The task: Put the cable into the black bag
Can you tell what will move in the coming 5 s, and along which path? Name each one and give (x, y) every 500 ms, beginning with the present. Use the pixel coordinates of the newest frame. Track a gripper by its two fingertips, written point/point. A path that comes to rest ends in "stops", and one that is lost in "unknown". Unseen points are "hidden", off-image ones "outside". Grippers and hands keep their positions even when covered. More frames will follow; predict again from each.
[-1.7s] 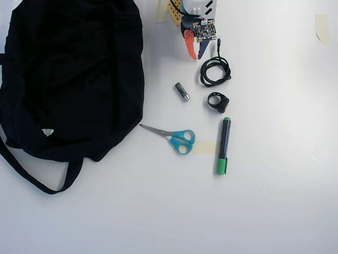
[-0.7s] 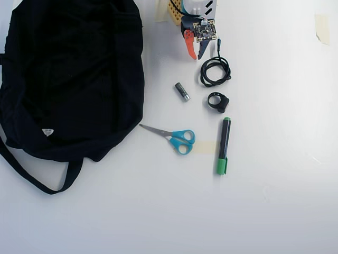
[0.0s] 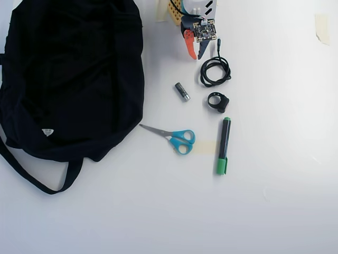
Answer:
gripper: (199, 62)/(199, 62) (199, 62)/(199, 62) (203, 74)/(203, 74) (224, 94)/(224, 94) (235, 132)/(235, 132) (217, 145)/(217, 145) (200, 144)/(200, 144) (202, 103)/(202, 103) (208, 80)/(208, 80) (210, 79)/(210, 79) (219, 74)/(219, 74)

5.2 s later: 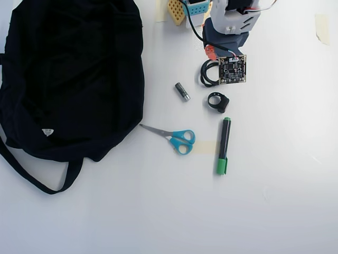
coiled black cable: (215, 70) (215, 70) (215, 70) (215, 70) (215, 70) (215, 70) (215, 70) (215, 70) (221, 69) (224, 72) (228, 75)
gripper: (220, 72)/(220, 72) (217, 71)/(217, 71) (214, 74)/(214, 74) (215, 76)/(202, 86) (216, 76)/(194, 92) (215, 79)/(194, 95) (215, 83)/(195, 98) (215, 85)/(195, 99) (217, 85)/(210, 91) (217, 85)/(216, 85) (221, 88)/(221, 88)

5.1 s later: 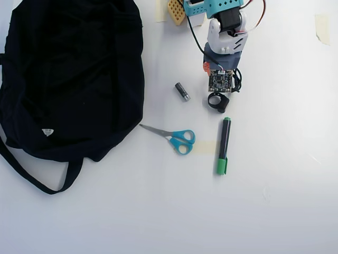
coiled black cable: (228, 76) (230, 64) (200, 58) (135, 55) (85, 37) (65, 28) stops
gripper: (222, 88)/(222, 88) (229, 72)/(229, 72) (192, 71)/(192, 71) (110, 55)/(110, 55) (34, 23)/(34, 23) (67, 27)/(54, 17) (203, 62)/(203, 62) (205, 59)/(205, 59) (202, 61)/(202, 61) stops

